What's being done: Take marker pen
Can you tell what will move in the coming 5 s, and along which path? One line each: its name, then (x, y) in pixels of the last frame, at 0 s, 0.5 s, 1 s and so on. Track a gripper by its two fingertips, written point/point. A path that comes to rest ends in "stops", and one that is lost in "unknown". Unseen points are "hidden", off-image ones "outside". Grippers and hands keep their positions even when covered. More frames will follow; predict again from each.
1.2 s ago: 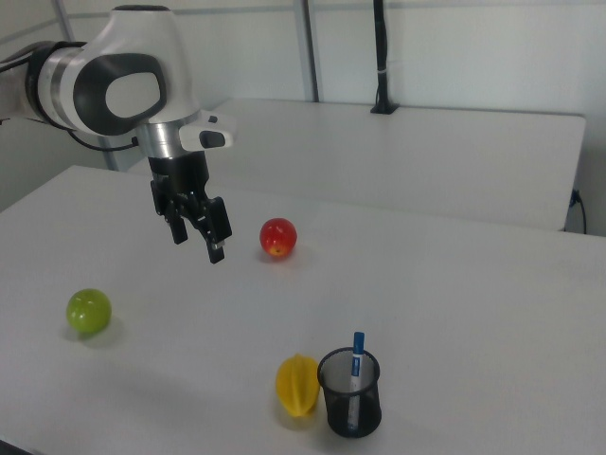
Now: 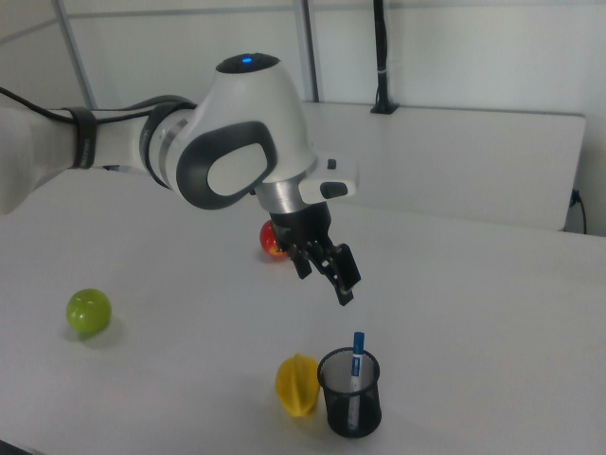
blue and white marker pen: (356, 381) (356, 381) (356, 381) (355, 381) (357, 381) (360, 382) (357, 357) (343, 333) (279, 319) (217, 308) (170, 326)
gripper: (347, 299)/(309, 275) (380, 333)/(340, 309) (372, 332)/(344, 318) (367, 339)/(344, 330) (371, 348)/(357, 344) (370, 348)/(361, 346) (381, 332)/(372, 330) (361, 294)/(352, 291) (300, 278)/(292, 275) (234, 273)/(227, 270) (188, 294)/(180, 292)

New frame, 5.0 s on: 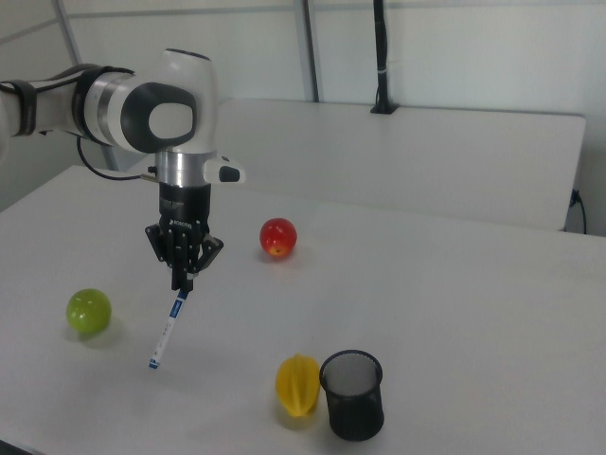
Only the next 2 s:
blue and white marker pen: (170, 323) (169, 356) (170, 374) (171, 380) (171, 380)
gripper: (190, 291)/(183, 288) (186, 333)/(178, 331) (191, 345)/(182, 342) (210, 337)/(178, 326) (231, 282)/(191, 268)

